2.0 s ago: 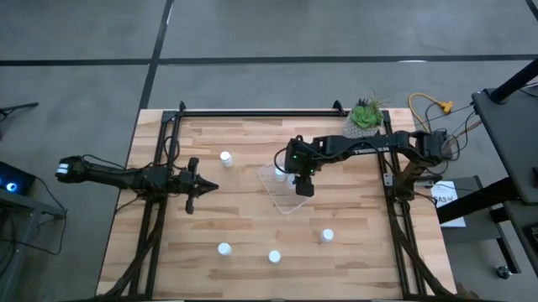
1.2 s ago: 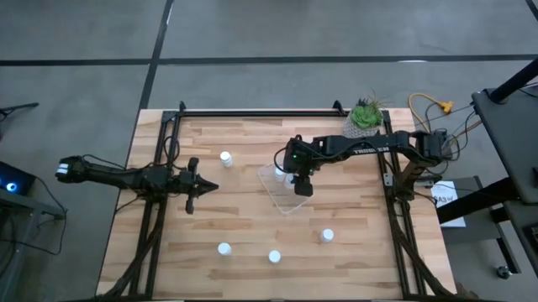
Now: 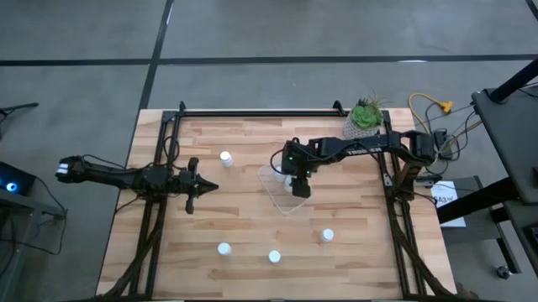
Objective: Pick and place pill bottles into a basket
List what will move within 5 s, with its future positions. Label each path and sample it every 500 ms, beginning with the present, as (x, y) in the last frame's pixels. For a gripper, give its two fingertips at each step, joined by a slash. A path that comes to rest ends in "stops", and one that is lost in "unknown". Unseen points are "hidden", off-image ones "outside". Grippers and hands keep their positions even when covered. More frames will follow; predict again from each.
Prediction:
robot's right gripper: (290, 184)/(290, 178) (290, 186)/(290, 176) (290, 183)/(290, 172) (301, 194)/(301, 183) (300, 208)/(298, 197) (303, 207)/(301, 195) (311, 202)/(308, 190) (319, 205)/(315, 193) (322, 213)/(317, 201) (326, 219)/(319, 208) (325, 221)/(318, 209)

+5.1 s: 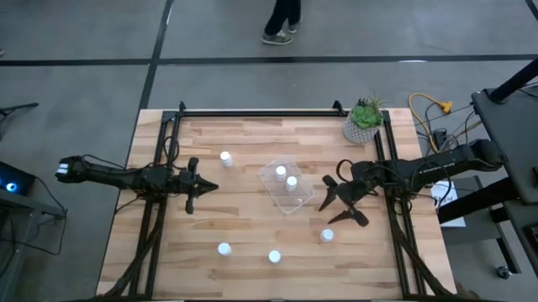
robot's right gripper: (328, 223)/(319, 212) (331, 226)/(323, 216) (336, 220)/(328, 209) (339, 220)/(332, 209) (339, 220)/(332, 209) (333, 211)/(328, 200) (333, 212)/(327, 197) (333, 213)/(327, 198) stops

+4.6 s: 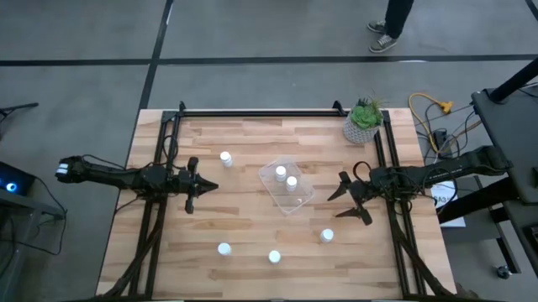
robot's right gripper: (335, 216)/(328, 201) (334, 216)/(328, 201) (335, 217)/(328, 202) (337, 226)/(328, 212) (335, 233)/(325, 220) (330, 240)/(320, 227) (325, 242)/(316, 230) (324, 243)/(316, 232) (326, 241)/(319, 231) stops

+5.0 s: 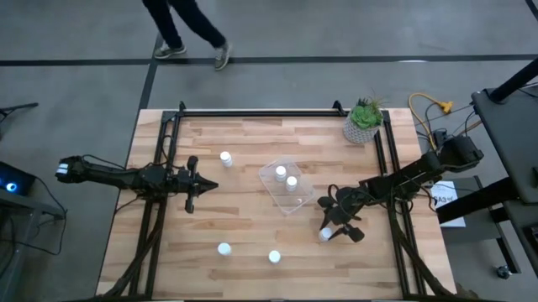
robot's right gripper: (327, 239)/(321, 231) (326, 237)/(320, 231) (327, 232)/(321, 225) (325, 232)/(320, 225) (323, 235)/(316, 224) (326, 234)/(317, 221) (332, 230)/(324, 217) (329, 222)/(323, 208) (328, 222)/(323, 209) (328, 218)/(323, 205) (325, 218)/(321, 205)

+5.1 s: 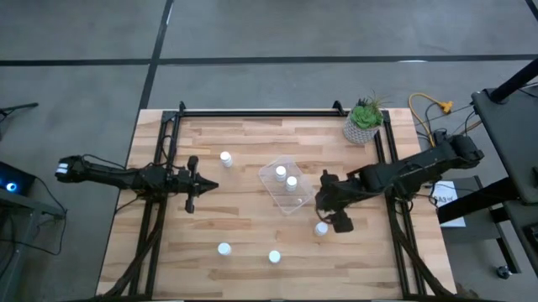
robot's right gripper: (324, 218)/(321, 205) (326, 227)/(323, 214) (326, 233)/(323, 220) (325, 235)/(322, 221) stops

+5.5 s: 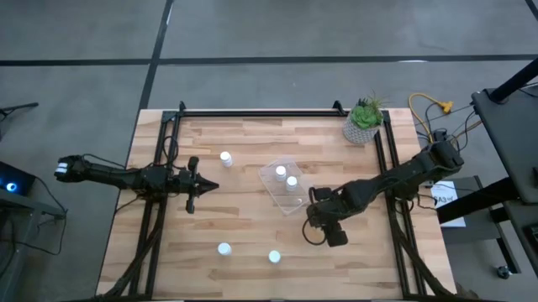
white pill bottle: hidden (308, 198) (304, 184) (302, 187) (300, 191) (300, 192) (300, 193) (301, 194) stops
robot's right gripper: (321, 228)/(319, 220) (310, 202)/(307, 193) (306, 188)/(304, 180) (303, 192)/(301, 184) (301, 196)/(299, 189) (300, 197)/(298, 190) (303, 198)/(301, 191) stops

